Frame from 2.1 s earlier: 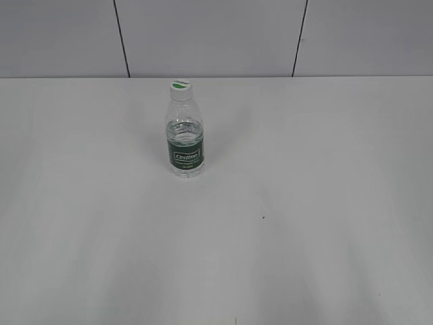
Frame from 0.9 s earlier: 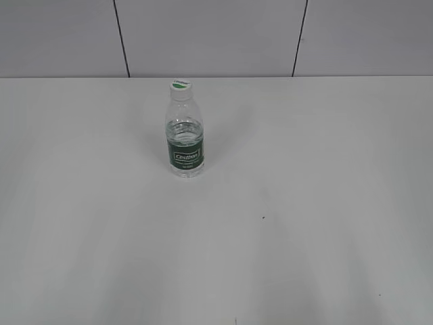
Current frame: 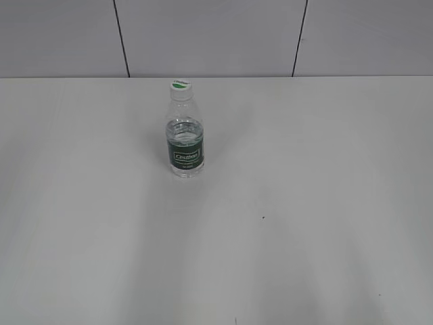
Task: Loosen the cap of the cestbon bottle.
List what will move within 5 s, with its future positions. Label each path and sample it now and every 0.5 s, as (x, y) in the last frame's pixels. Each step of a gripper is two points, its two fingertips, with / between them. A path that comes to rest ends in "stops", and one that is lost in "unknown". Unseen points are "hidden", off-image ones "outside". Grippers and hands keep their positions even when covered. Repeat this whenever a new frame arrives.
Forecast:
clear water bottle with green label: (185, 135) (185, 135) (185, 135) (185, 135) (185, 135) (185, 135) (186, 133) (188, 131) (192, 138) (194, 142) (199, 150)
white bottle cap with green logo: (181, 89) (181, 89) (181, 89) (181, 89) (181, 89) (181, 89) (183, 88) (185, 86) (190, 94) (192, 98) (198, 107)
robot's left gripper: outside outside (92, 110)/(112, 119) (148, 142)/(158, 155) (157, 146)/(165, 161) (155, 138)/(169, 154) (177, 133)/(192, 150) (194, 133)/(208, 152) (208, 137)/(216, 155) (211, 142)/(217, 161) (215, 150)/(219, 169)

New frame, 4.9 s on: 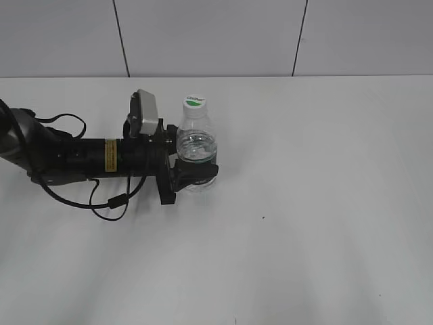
clear water bottle with green label: (197, 148) (213, 160) (219, 161) (222, 161) (223, 160) stops
white bottle cap with green logo: (195, 105) (212, 115) (220, 116) (223, 115) (224, 115) (226, 114) (227, 113) stops
robot's left gripper: (214, 149)/(219, 167) (231, 160)/(235, 180) (238, 162)/(243, 183) (238, 162)/(243, 182) (238, 161)/(243, 181) stops
robot's right gripper: outside outside outside outside (351, 90)/(393, 94) (248, 81)/(284, 81) (218, 104)/(253, 101) (210, 115)/(245, 111) (211, 122)/(241, 119) (215, 121)/(236, 119) (217, 123)/(234, 116)

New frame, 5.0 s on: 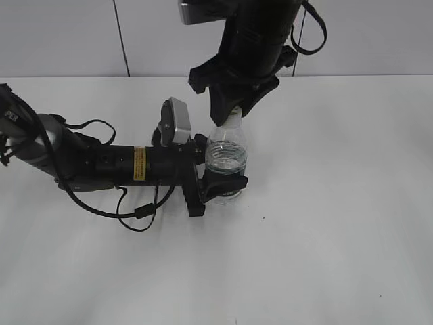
robot's right gripper: (217, 123)/(234, 116) (222, 126)/(228, 112) (227, 127)/(223, 111) (234, 126)/(222, 110) (238, 124)/(221, 111) (236, 125)/(218, 112) (233, 125)/(217, 111) (227, 127)/(207, 101) (217, 131)/(210, 102) (200, 91)/(216, 68) (200, 83)/(234, 76)

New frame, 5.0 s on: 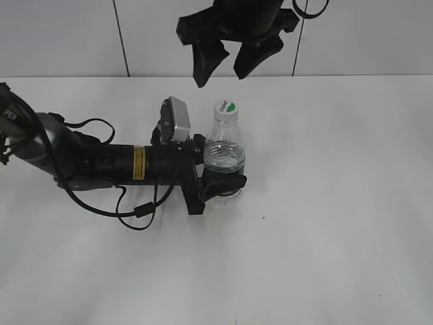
robot's right gripper: (200, 83)/(233, 76) (207, 99)/(242, 95) (204, 108)/(239, 105) (209, 111)/(239, 108) (211, 116)/(236, 114) (213, 117)/(234, 114) (222, 121)/(232, 109) (226, 122)/(227, 106) (231, 121)/(224, 105) (231, 122)/(224, 105) (226, 131)/(216, 102)

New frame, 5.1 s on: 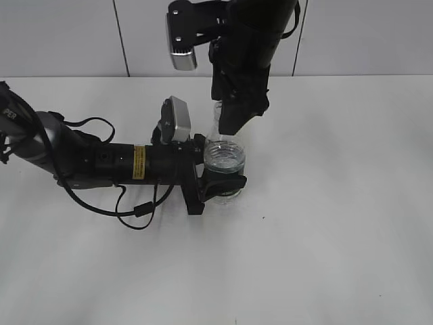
robot's right gripper: (225, 131)/(217, 102) (206, 95)/(216, 69) (203, 84)/(234, 71) (204, 83)/(240, 78) (211, 89)/(250, 87) (207, 92)/(246, 92) (203, 111)/(241, 110) (212, 111)/(233, 110) (216, 115)/(229, 106) (220, 117)/(223, 103) (222, 118)/(221, 102)

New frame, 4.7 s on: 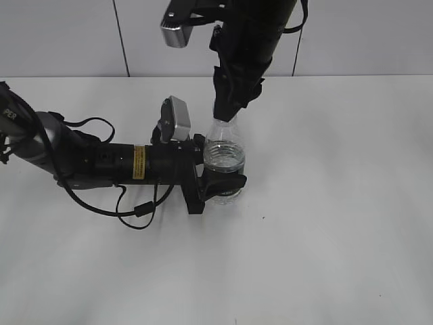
white bottle cap with green logo: (225, 107) (225, 106) (226, 100) (228, 93) (289, 107) (360, 127) (369, 144) (365, 155) (363, 161) stops
robot's right gripper: (221, 118)/(222, 102) (223, 116)/(221, 100) (221, 112)/(220, 96) (220, 98)/(227, 85) (300, 73)/(314, 68) (362, 126)/(378, 125) (360, 142)/(376, 141) (357, 153)/(372, 152) (354, 164)/(369, 164) (347, 165)/(376, 165) (360, 126)/(393, 125)

